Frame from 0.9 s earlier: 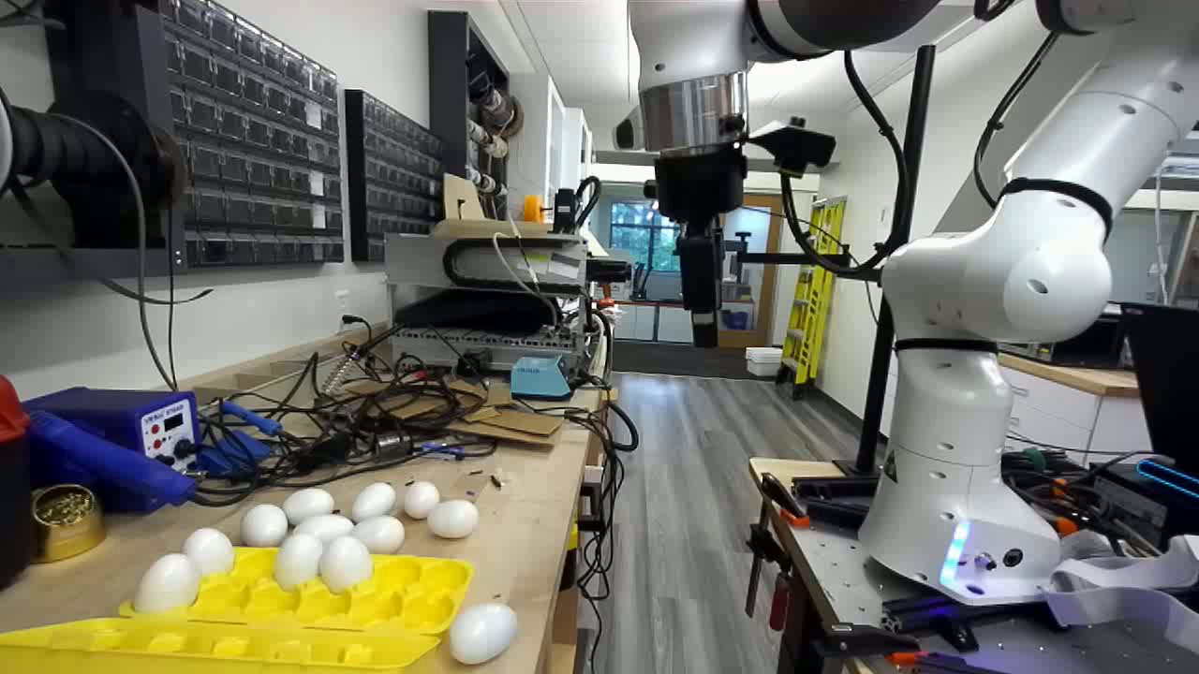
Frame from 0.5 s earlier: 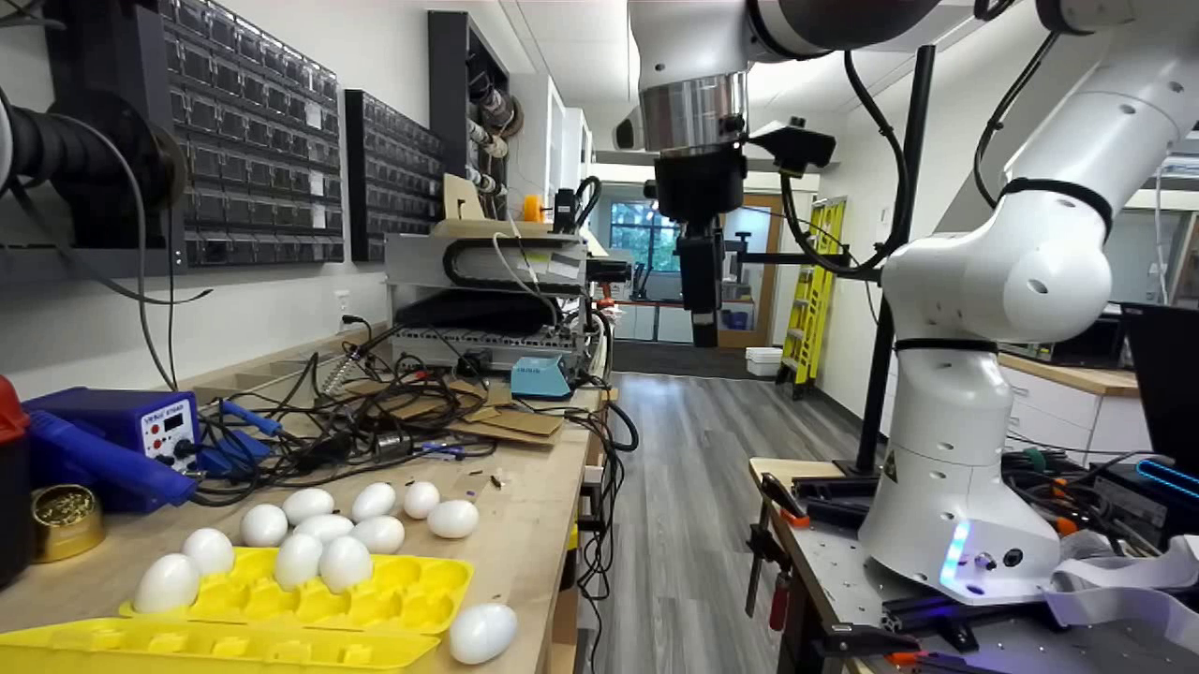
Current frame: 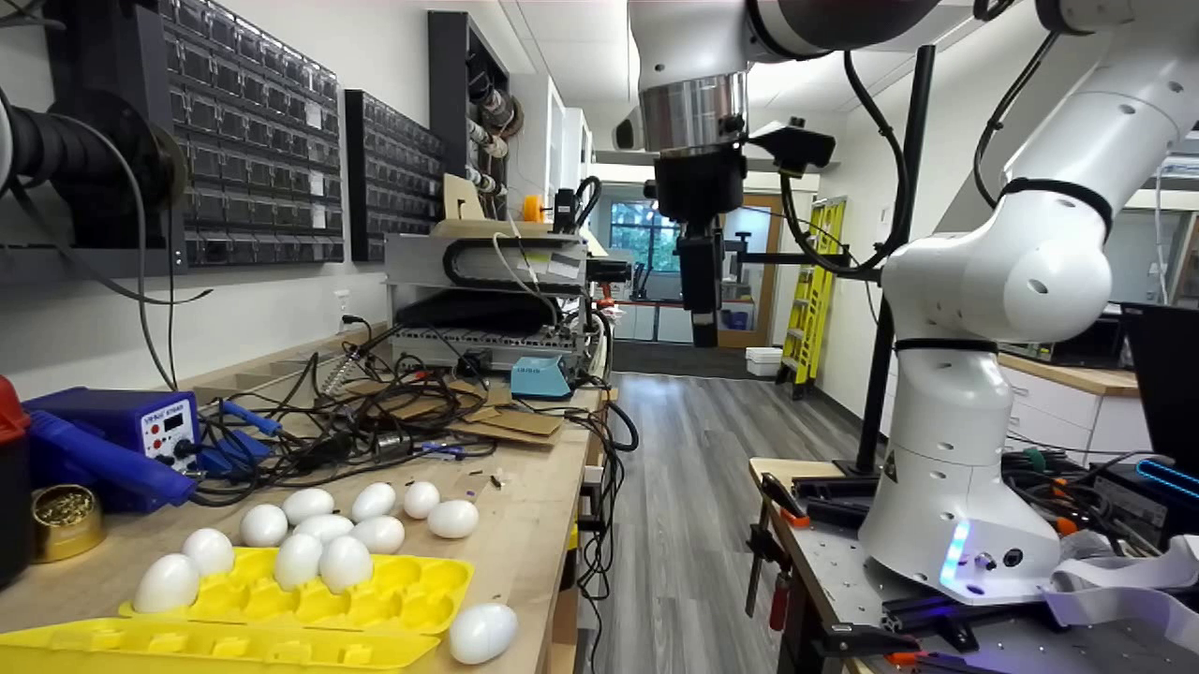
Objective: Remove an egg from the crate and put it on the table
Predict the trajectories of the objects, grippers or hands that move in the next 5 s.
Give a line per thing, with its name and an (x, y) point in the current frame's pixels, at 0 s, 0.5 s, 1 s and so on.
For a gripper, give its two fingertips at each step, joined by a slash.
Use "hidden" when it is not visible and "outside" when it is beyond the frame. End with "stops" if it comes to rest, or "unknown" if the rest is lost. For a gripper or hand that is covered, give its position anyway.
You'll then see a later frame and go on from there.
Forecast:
gripper: (711, 311)/(706, 344) (709, 317)/(706, 352) (676, 343)/(667, 380) (612, 380)/(593, 421) (556, 397)/(528, 442) (557, 397)/(528, 442) (550, 405)/(521, 452) (510, 423)/(472, 470) (471, 441)/(424, 489) (435, 476)/(385, 531) (406, 492)/(350, 548)

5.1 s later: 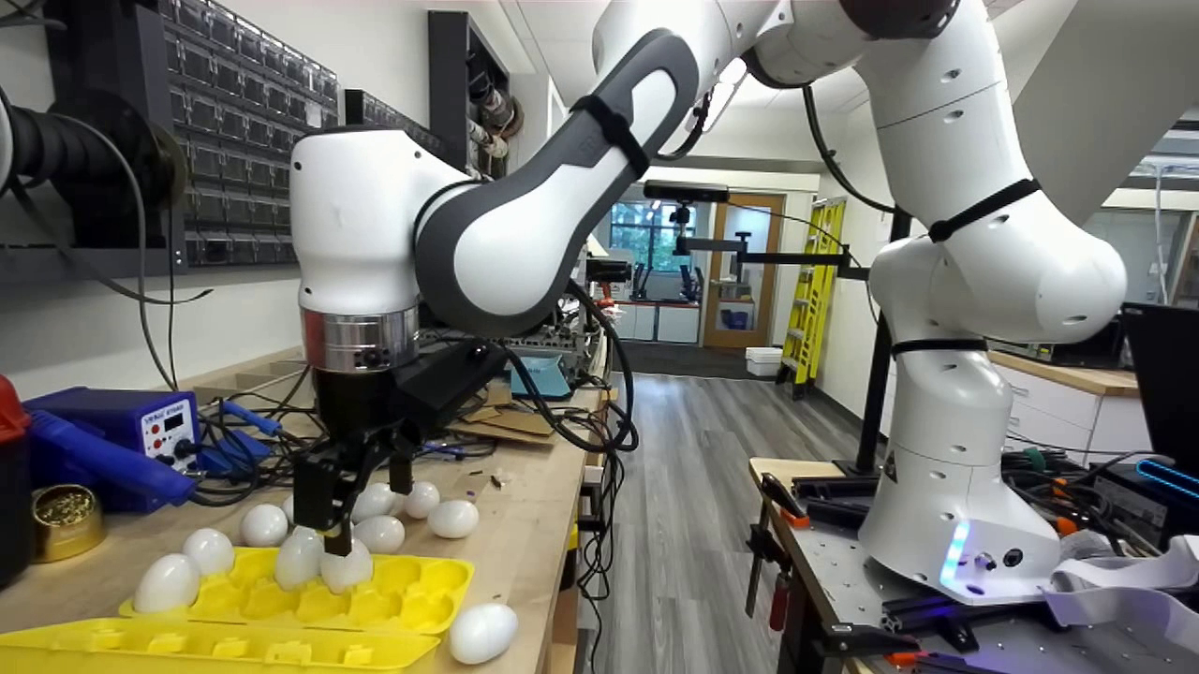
white egg: (345, 565) (345, 565) (345, 565) (347, 564) (337, 554) (344, 525) (355, 494) (370, 478) (396, 491) (410, 506) (407, 517)
gripper: (399, 493)/(342, 548) (387, 504)/(329, 561) (375, 518)/(317, 575) (360, 547)/(329, 579) (352, 540)/(321, 570) (338, 498)/(305, 524) (358, 468)/(328, 489) (384, 464)/(358, 485) (409, 476)/(386, 499) (425, 490)/(403, 514) (433, 486)/(401, 522)

